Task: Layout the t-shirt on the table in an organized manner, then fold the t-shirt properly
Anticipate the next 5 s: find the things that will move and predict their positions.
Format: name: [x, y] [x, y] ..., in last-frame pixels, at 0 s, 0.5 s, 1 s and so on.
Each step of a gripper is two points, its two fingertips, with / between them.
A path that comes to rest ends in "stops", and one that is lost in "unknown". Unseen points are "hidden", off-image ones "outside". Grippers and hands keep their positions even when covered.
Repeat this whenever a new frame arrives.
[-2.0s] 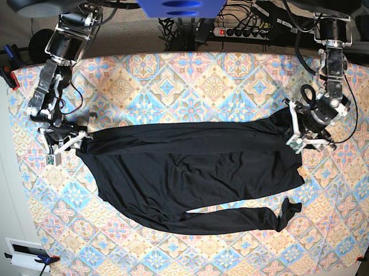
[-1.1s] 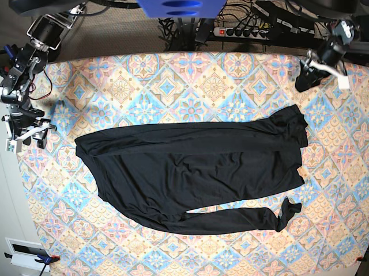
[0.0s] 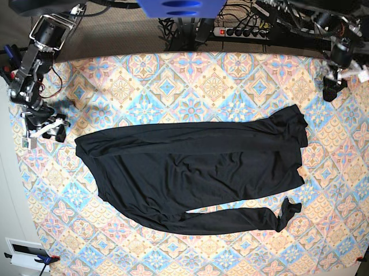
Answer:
robot's left gripper: [328, 88]/[327, 98] [318, 108]/[319, 120] [294, 127]/[292, 139] [294, 122]/[294, 135] [297, 118]/[296, 131] [296, 127]/[296, 140] [295, 131]/[295, 132] [294, 131]/[294, 132] [295, 131]/[295, 132] [295, 131]/[295, 132] [290, 128]/[290, 128]
robot's right gripper: [63, 136]/[52, 133] [68, 136]/[57, 133] [68, 136]/[57, 134] [68, 137]/[57, 134] [68, 137]/[57, 134] [68, 137]/[57, 134] [73, 133]/[62, 130] [85, 138]/[79, 131] [85, 138]/[79, 131] [93, 142]/[88, 134] [98, 138]/[98, 138]

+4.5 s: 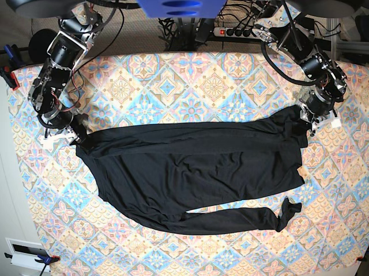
robot's left gripper: [295, 131]/[295, 132] [290, 128]/[290, 128] [290, 116]/[290, 117] [304, 126]/[304, 126] [293, 138]/[293, 139] [292, 130]/[288, 145] [301, 119]/[300, 135] [299, 109]/[299, 125] [290, 120]/[293, 138] [285, 132]/[285, 138] [286, 128]/[287, 130]
robot's right gripper: [93, 142]/[88, 134] [98, 138]/[98, 138] [98, 137]/[98, 137] [98, 134]/[97, 134] stops

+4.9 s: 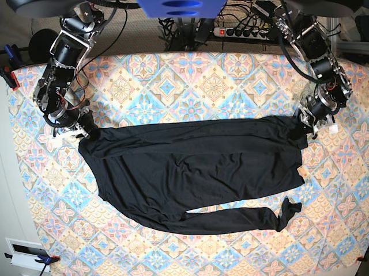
black long-sleeve t-shirt: [197, 168] [198, 165] [196, 155] [193, 146] [192, 139] [190, 132] [189, 127] stops
robot's left gripper: [286, 131]/[286, 133] [288, 111]/[288, 112] [292, 98]/[292, 99] [301, 95]/[301, 96] [309, 91]/[308, 92] [306, 85]/[306, 86] [301, 76]/[301, 77] [301, 78]/[300, 79] [301, 77]/[301, 78] [303, 75]/[300, 81] [304, 73]/[299, 83]
robot's right gripper: [98, 134]/[98, 134] [98, 128]/[97, 127] [90, 115]/[90, 115] [82, 108]/[82, 108] [78, 94]/[77, 94] [75, 88]/[74, 87] [74, 86]/[74, 86] [74, 81]/[74, 80] [75, 81]/[75, 81] [78, 85]/[74, 80] [77, 85]/[74, 80]

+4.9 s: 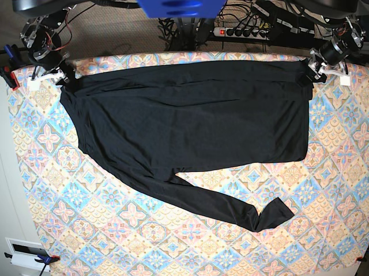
robot's left gripper: [304, 73]/[299, 83] [307, 70]/[304, 81] [336, 62]/[335, 73] outside [349, 148]/[337, 153] [323, 145]/[317, 155] [323, 135]/[315, 143] [322, 134]/[314, 143] [320, 131]/[313, 139] [317, 131]/[309, 139] [323, 139]/[315, 148]
robot's right gripper: [77, 85]/[74, 80] [68, 84]/[64, 78] [49, 76]/[45, 69] [31, 103]/[27, 97] [72, 150]/[61, 149] [101, 162]/[90, 166] [94, 162]/[84, 165] [93, 149]/[84, 151] [98, 149]/[89, 150] [100, 150]/[95, 151] [99, 149]/[98, 149]

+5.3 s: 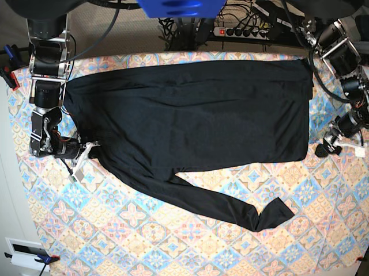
black long-sleeve t-shirt: [190, 126] [190, 126] [190, 126] [190, 126] [190, 126] [190, 126] [189, 127] [189, 126] [188, 120] [187, 116] [187, 115]
robot's left gripper: [323, 142]/[316, 153] [322, 139]/[314, 150] [317, 142]/[308, 153] [298, 150]/[289, 161] [290, 151]/[289, 152] [293, 157]/[293, 158] [296, 151]/[296, 151] [302, 145]/[302, 145] [318, 127]/[318, 127] [321, 113]/[320, 113] [319, 102]/[318, 102]
robot's right gripper: [99, 149]/[99, 149] [99, 149]/[99, 149] [99, 149]/[99, 149] [99, 149]/[99, 149] [99, 149]/[99, 149] [99, 149]/[99, 149] [91, 159]/[90, 159] [85, 164]/[84, 164] [73, 153]/[73, 153] [68, 138]/[67, 138] [68, 135]/[67, 135]

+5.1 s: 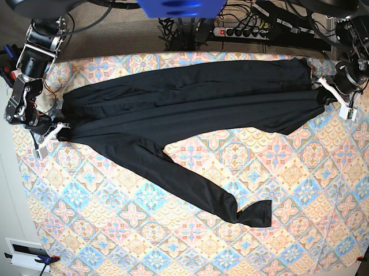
robot's left gripper: [320, 101]/[320, 101] [323, 106]/[322, 106] [327, 107]/[315, 107] [327, 105]/[314, 105] [326, 105]/[314, 105] [322, 103]/[309, 103] [315, 101]/[303, 101] [313, 100]/[301, 101] [310, 99]/[298, 100] [303, 108]/[292, 109] [303, 107]/[292, 108]
robot's right gripper: [68, 135]/[67, 135] [69, 134]/[68, 134] [72, 133]/[63, 132] [53, 143]/[43, 141] [92, 144]/[81, 148] [88, 162]/[77, 166] [94, 158]/[85, 158] [112, 154]/[104, 154] [116, 153]/[107, 154] [118, 152]/[115, 152] [128, 153]/[125, 153]

